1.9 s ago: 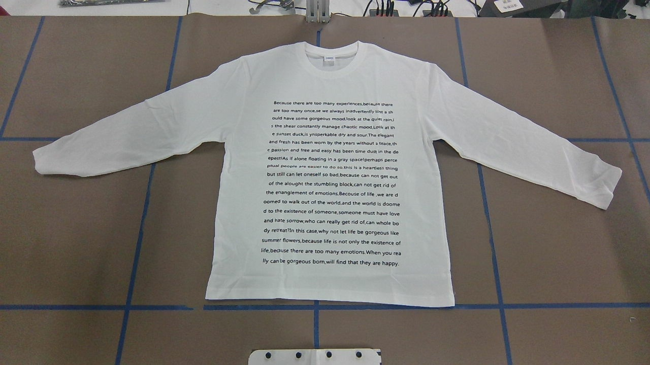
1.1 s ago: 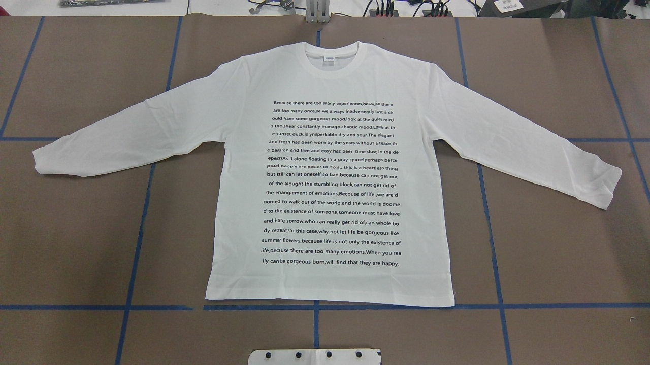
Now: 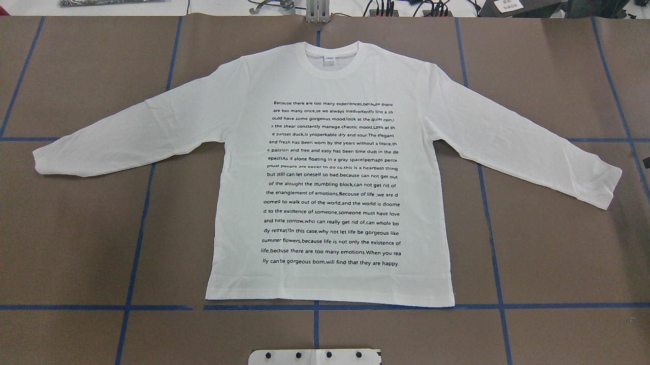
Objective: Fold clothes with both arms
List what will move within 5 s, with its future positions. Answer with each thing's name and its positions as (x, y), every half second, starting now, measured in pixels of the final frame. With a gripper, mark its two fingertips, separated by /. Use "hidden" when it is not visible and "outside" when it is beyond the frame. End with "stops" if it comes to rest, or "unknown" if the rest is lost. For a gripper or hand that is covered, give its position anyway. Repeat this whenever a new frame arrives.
white long-sleeved shirt with black text: (329, 170) (329, 170) (329, 170) (329, 170) (329, 170) (329, 170) (329, 170) (327, 170) (322, 169) (316, 169) (306, 171)
robot's right gripper: (648, 164)/outside (619, 172)/outside (600, 168)/(632, 162) (598, 170)/(629, 163) (602, 174)/(627, 170) (606, 173)/(618, 171) (602, 168)/(603, 168) (577, 149)/(578, 149) (524, 107)/(525, 107) (437, 74)/(438, 74) (349, 52)/(350, 52)

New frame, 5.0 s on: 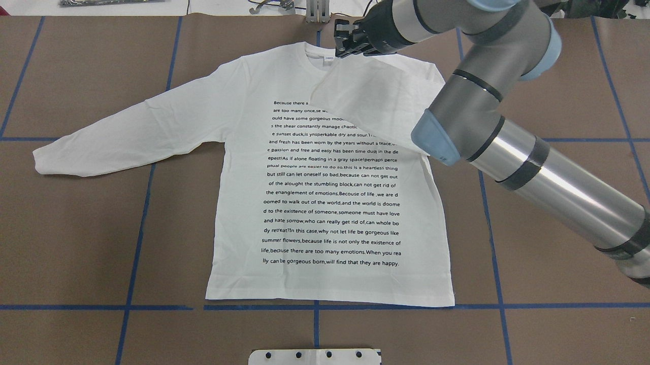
robot's left gripper: outside outside outside outside outside outside outside outside outside outside/(2, 139) (4, 163)/(40, 151)
robot's right gripper: (341, 53)/(342, 53) (277, 75)/(278, 76) (269, 99)/(270, 99) (254, 106)/(255, 106) (257, 122)/(258, 122) (249, 118)/(249, 118) (244, 119)/(247, 119) (222, 117)/(246, 117) (256, 111)/(296, 113) (366, 104)/(406, 99) (452, 114)/(491, 104)

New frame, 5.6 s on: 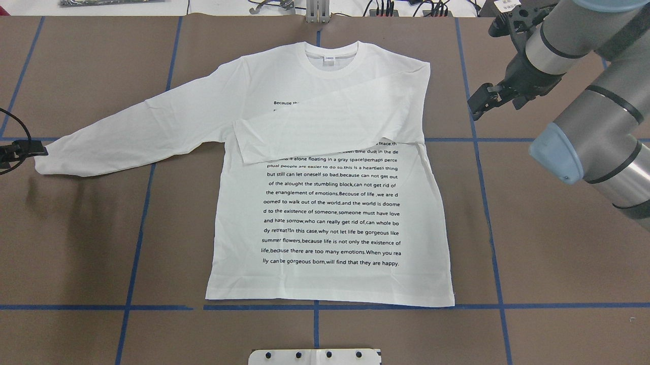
white long-sleeved shirt with black text: (305, 172) (305, 172) (305, 172) (305, 172) (305, 172) (305, 172) (306, 172) (309, 172) (316, 173) (323, 174) (328, 175)
robot's left gripper: (9, 163)/(44, 152) (28, 168)/(59, 159) (34, 167)/(58, 161) (34, 167)/(56, 161) (34, 168)/(54, 162) (37, 167)/(53, 163) (51, 163)/(52, 163) (81, 143)/(82, 142) (137, 97)/(138, 97) (200, 62)/(202, 62) (287, 25)/(288, 24)
robot's right gripper: (474, 117)/(513, 107) (474, 117)/(513, 107) (475, 115)/(513, 106) (475, 114)/(513, 105) (474, 114)/(513, 105) (474, 113)/(513, 104) (476, 112)/(514, 103) (497, 118)/(536, 110) (538, 138)/(579, 131) (570, 144)/(613, 138) (574, 144)/(618, 138)

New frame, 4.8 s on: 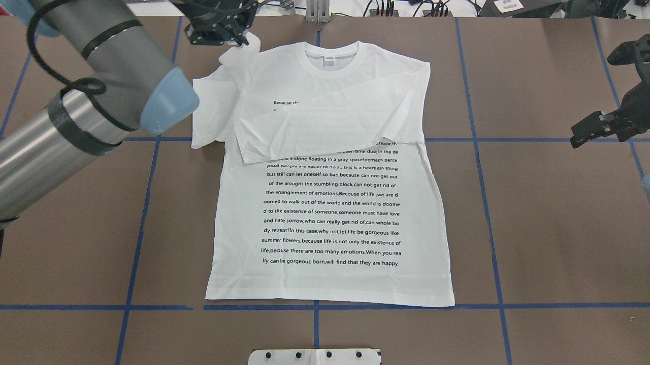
robot's left gripper: (255, 37)/(256, 37) (305, 24)/(306, 23) (321, 57)/(322, 56) (354, 108)/(355, 107) (381, 138)/(382, 137) (402, 169)/(403, 168) (387, 179)/(415, 160) (327, 175)/(362, 157) (257, 189)/(297, 177) (231, 197)/(272, 187) (230, 197)/(271, 187)
robot's right gripper: (574, 144)/(617, 138) (574, 144)/(618, 138) (572, 142)/(616, 136) (572, 142)/(615, 137) (572, 144)/(616, 139) (572, 145)/(615, 140) (568, 146)/(610, 142) (540, 154)/(580, 150) (481, 205)/(519, 205) (436, 269)/(475, 271) (428, 296)/(465, 297)

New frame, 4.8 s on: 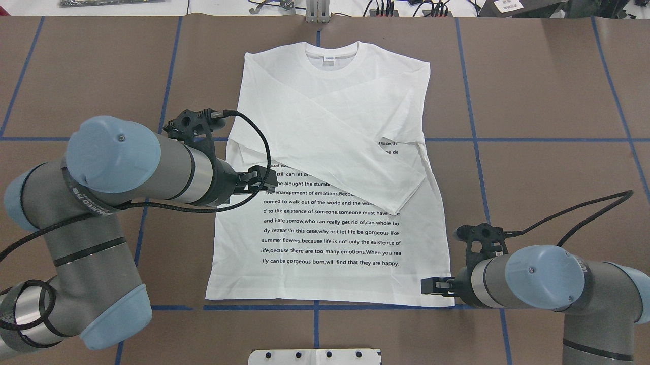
robot's left gripper: (230, 197)/(271, 187) (230, 197)/(271, 187) (230, 197)/(271, 187) (229, 197)/(270, 187) (230, 197)/(270, 187) (227, 198)/(268, 188) (194, 229)/(234, 217) (191, 281)/(231, 267) (192, 295)/(231, 282) (195, 294)/(230, 284) (198, 300)/(231, 290)
robot's right gripper: (428, 288)/(467, 290) (430, 300)/(466, 301) (431, 304)/(462, 304) (434, 304)/(459, 305) (444, 304)/(446, 304) (440, 299)/(441, 299) (437, 280)/(438, 280) (436, 263)/(438, 264) (433, 260)/(434, 260) stops

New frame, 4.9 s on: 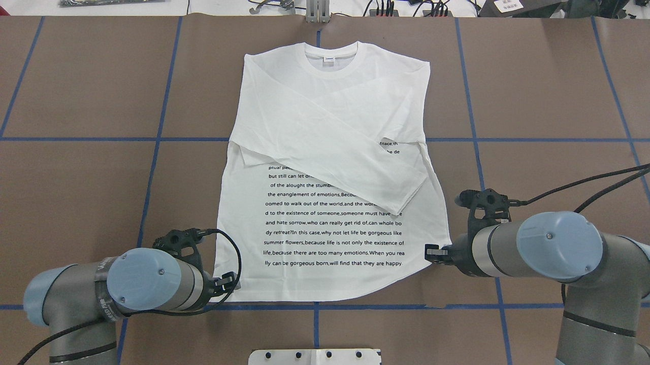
white long-sleeved shirt with black text: (330, 175) (330, 174) (329, 175) (328, 175) (328, 175) (327, 179) (328, 177) (329, 175) (332, 193) (336, 214) (340, 230)
robot's left gripper: (197, 299)/(230, 289) (202, 301)/(230, 293) (210, 301)/(230, 295) (229, 295)/(232, 294) (235, 289)/(236, 289) (219, 293)/(221, 293) (216, 291)/(218, 290) (218, 284)/(220, 284) (220, 290)/(222, 289) (224, 324)/(226, 323) (222, 353)/(224, 352)
robot's right gripper: (434, 258)/(436, 258) (435, 256)/(436, 256) (436, 253)/(438, 253) (438, 251)/(440, 251) (442, 250)/(443, 250) (452, 258)/(453, 258) (457, 257)/(459, 258) (465, 250)/(467, 250) (466, 256)/(468, 257) (477, 287)/(479, 287) (496, 311)/(498, 312)

